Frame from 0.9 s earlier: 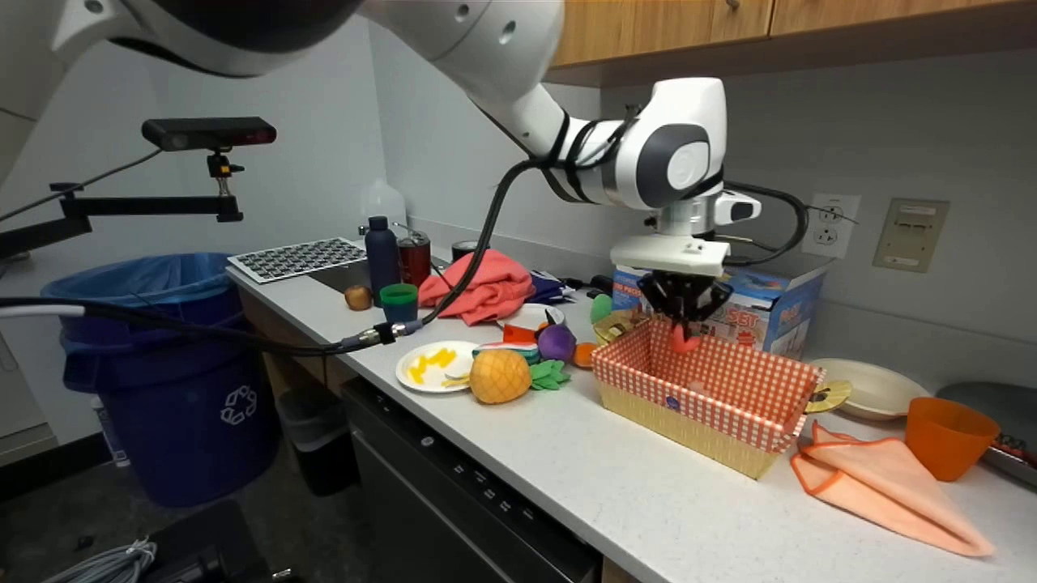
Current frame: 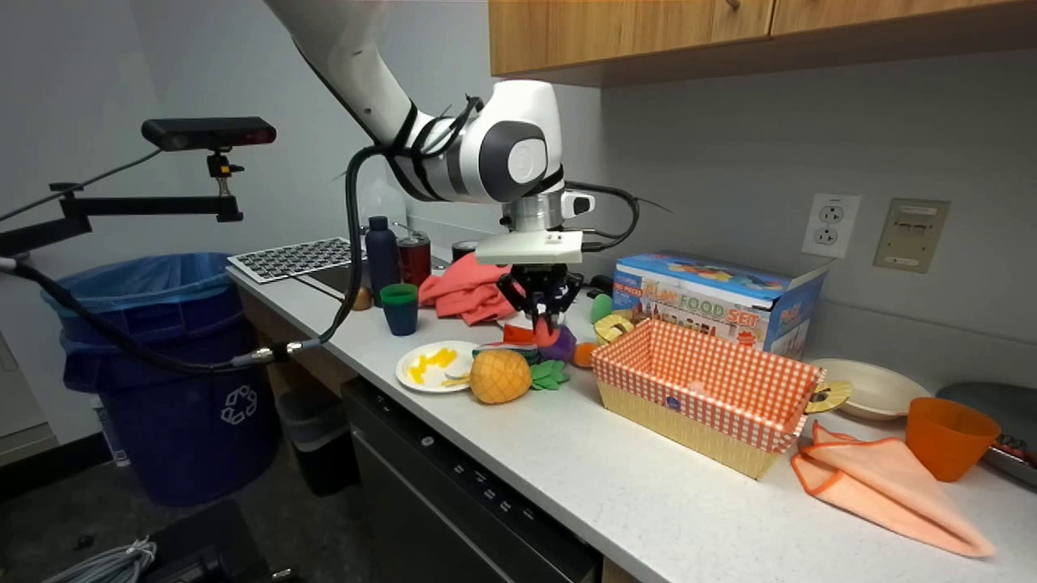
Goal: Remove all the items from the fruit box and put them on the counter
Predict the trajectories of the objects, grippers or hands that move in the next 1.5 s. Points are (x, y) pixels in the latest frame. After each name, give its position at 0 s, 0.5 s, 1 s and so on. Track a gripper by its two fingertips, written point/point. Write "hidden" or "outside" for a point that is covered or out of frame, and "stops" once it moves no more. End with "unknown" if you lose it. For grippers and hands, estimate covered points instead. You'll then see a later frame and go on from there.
red plush fruit: (546, 330) (560, 379) (565, 389) (568, 389)
gripper: (549, 331)/(539, 330) (566, 320)/(526, 319) (565, 271)/(510, 271) (543, 253)/(486, 252)

